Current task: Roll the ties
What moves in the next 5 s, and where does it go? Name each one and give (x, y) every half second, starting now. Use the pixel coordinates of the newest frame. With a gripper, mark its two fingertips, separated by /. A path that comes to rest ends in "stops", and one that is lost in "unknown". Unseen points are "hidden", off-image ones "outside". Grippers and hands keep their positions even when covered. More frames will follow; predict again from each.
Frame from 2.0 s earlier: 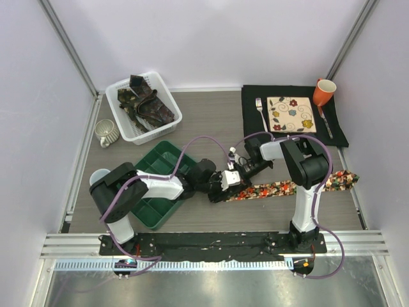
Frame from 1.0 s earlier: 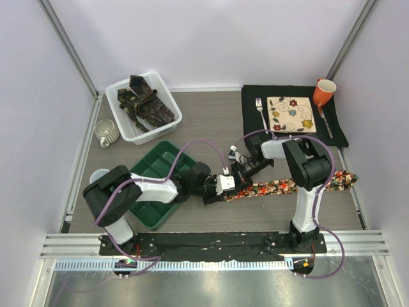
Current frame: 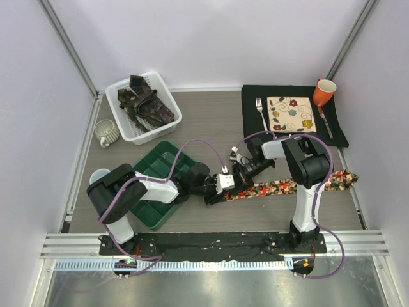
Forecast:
robot's left gripper: (225, 193)/(226, 200) (226, 192)/(228, 202) (226, 194)/(227, 200) (225, 193)/(226, 198) (224, 194)/(225, 199) (224, 194)/(225, 199) (223, 189)/(225, 204) (232, 187)/(235, 196) (229, 190)/(230, 194) stops
robot's right gripper: (229, 195)/(230, 195) (229, 195)/(229, 195) (230, 195)/(230, 195) (234, 188)/(238, 190) (228, 191)/(231, 193) (228, 193)/(228, 193) (233, 192)/(233, 192) (235, 190)/(235, 190) (235, 189)/(239, 192) (232, 192)/(235, 195) (232, 192)/(233, 192)

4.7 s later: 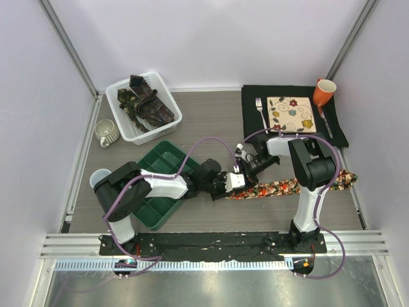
robot's left gripper: (229, 190)/(230, 194) (229, 190)/(229, 194) (229, 190)/(229, 194) (228, 190)/(229, 194) (221, 186)/(224, 201) (228, 187)/(230, 201) (231, 190)/(232, 201) (226, 189)/(228, 201) (226, 191)/(227, 196) stops
robot's right gripper: (232, 190)/(235, 193) (231, 191)/(235, 193) (230, 186)/(235, 189) (233, 192)/(233, 192) (235, 194)/(235, 194) (235, 195)/(235, 195) (231, 195)/(231, 195) (229, 193)/(229, 193) (229, 189)/(232, 190) (226, 190)/(230, 192) (226, 190)/(226, 190)

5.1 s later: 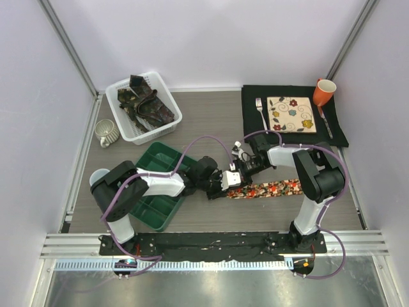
robot's left gripper: (225, 190)/(226, 195) (222, 184)/(225, 198) (222, 185)/(225, 203) (229, 185)/(231, 197) (228, 188)/(228, 193) (227, 188)/(228, 193) (227, 188)/(227, 193) (227, 188)/(227, 193) (216, 173)/(223, 192) (214, 168)/(222, 189) (225, 180)/(229, 199)
robot's right gripper: (226, 190)/(227, 190) (236, 192)/(236, 192) (237, 191)/(237, 191) (233, 190)/(233, 190) (233, 186)/(237, 188) (230, 189)/(233, 190) (230, 188)/(235, 190) (230, 187)/(231, 188) (234, 190)/(235, 190) (236, 190)/(237, 190) (238, 190)/(238, 190)

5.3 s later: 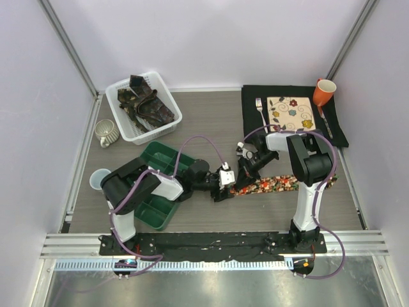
floral patterned tie: (282, 184) (277, 182) (273, 180) (272, 180) (272, 180) (272, 181) (272, 181) (271, 183) (270, 185) stops
robot's left gripper: (232, 181)/(234, 196) (225, 185)/(226, 193) (220, 188)/(221, 195) (220, 188)/(222, 196) (219, 185)/(222, 198) (219, 184)/(223, 199) (226, 184)/(228, 191) (222, 185)/(224, 192) (222, 186)/(224, 193) (223, 185)/(224, 193) (219, 182)/(223, 198)
robot's right gripper: (236, 190)/(236, 190) (227, 187)/(231, 190) (223, 189)/(228, 191) (219, 189)/(222, 190) (223, 189)/(223, 189) (229, 190)/(229, 190) (231, 187)/(232, 187) (238, 188)/(240, 189) (229, 183)/(236, 186) (226, 186)/(226, 186) (233, 189)/(233, 189)

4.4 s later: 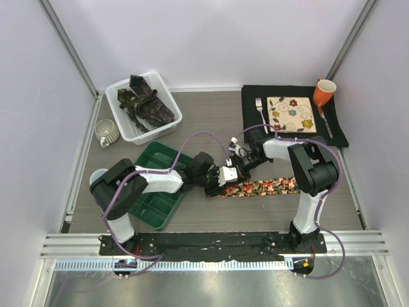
robot's right gripper: (225, 186)/(226, 186) (232, 189)/(233, 189) (230, 189)/(230, 189) (223, 180)/(230, 182) (223, 186)/(227, 188) (231, 190)/(231, 190) (234, 189)/(234, 189) (231, 190)/(232, 190) (230, 191)/(230, 191) (229, 191)/(229, 191) (227, 184)/(232, 186)

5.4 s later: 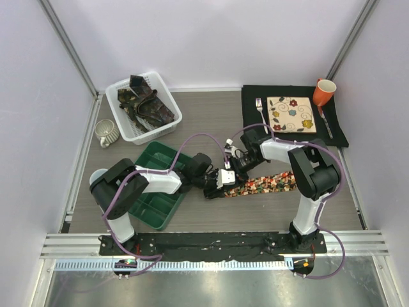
floral patterned tie: (264, 184) (264, 184) (261, 179) (261, 179) (261, 179) (256, 183) (254, 184) stops
robot's left gripper: (223, 187)/(224, 195) (223, 186)/(224, 196) (218, 184)/(220, 200) (219, 181)/(223, 198) (231, 183)/(233, 193) (222, 189)/(223, 195) (218, 189)/(219, 195) (219, 187)/(220, 194) (219, 187)/(220, 194) (218, 184)/(221, 196) (216, 158)/(225, 180)
robot's right gripper: (221, 188)/(226, 190) (224, 190)/(224, 190) (234, 189)/(235, 189) (237, 189)/(237, 189) (237, 189)/(237, 189) (238, 183)/(241, 185) (238, 189)/(240, 190) (236, 188)/(241, 191) (224, 184)/(229, 187) (229, 188)/(229, 188) (236, 190)/(236, 190)

